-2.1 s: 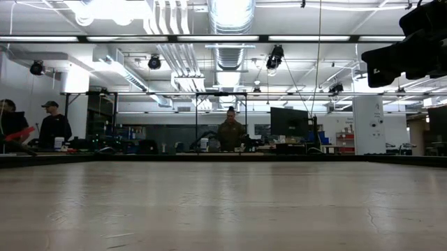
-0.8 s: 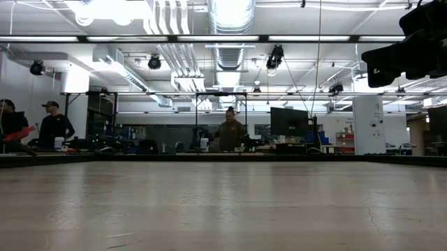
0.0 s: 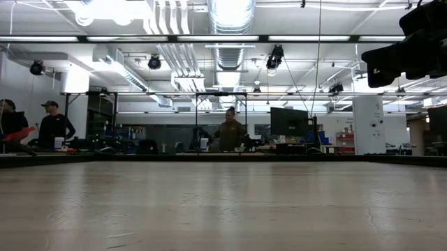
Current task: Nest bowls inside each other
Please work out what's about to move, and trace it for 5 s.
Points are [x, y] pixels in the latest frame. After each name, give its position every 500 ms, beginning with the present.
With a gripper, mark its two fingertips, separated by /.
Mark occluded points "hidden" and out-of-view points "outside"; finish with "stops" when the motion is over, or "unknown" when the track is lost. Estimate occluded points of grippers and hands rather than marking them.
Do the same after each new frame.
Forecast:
left gripper: outside outside outside outside outside outside outside outside [208, 0]/[172, 3] [190, 3]/[155, 20] [173, 7]/[137, 37]

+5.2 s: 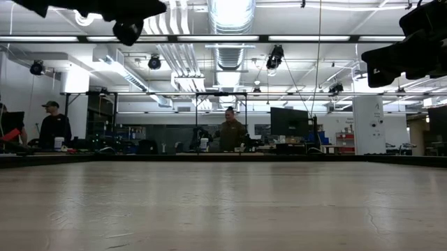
left gripper: [166, 8]/[130, 44] [140, 25]/[108, 61] [123, 35]/[96, 73] [114, 41]/[90, 82] [111, 54]/[87, 93] [110, 63]/[85, 98] [110, 72]/[83, 102] [110, 81]/[82, 107] stops

